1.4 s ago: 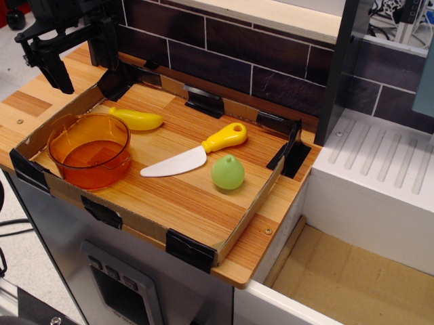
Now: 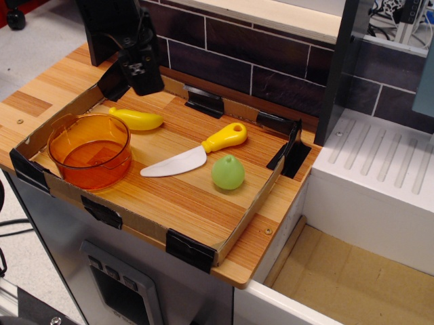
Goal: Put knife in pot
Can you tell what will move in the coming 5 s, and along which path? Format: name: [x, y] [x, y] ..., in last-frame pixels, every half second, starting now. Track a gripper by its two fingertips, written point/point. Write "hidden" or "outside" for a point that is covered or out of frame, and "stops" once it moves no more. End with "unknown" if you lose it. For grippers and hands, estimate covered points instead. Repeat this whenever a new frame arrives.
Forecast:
toy knife with yellow handle: [197, 152] [197, 152] [197, 152] [197, 152] [196, 152] [189, 149] [182, 120] [153, 94] [83, 113] [74, 127] [64, 141]
black robot gripper: [150, 92]/[138, 73] [189, 110]/[170, 88] [227, 128]/[203, 104] [244, 150]/[218, 122] [243, 157]/[220, 131] [236, 149]/[218, 131] [230, 116]/[211, 100] [206, 81]/[187, 65] [142, 104]/[122, 87] [127, 116]/[106, 95] [112, 128]/[89, 104]

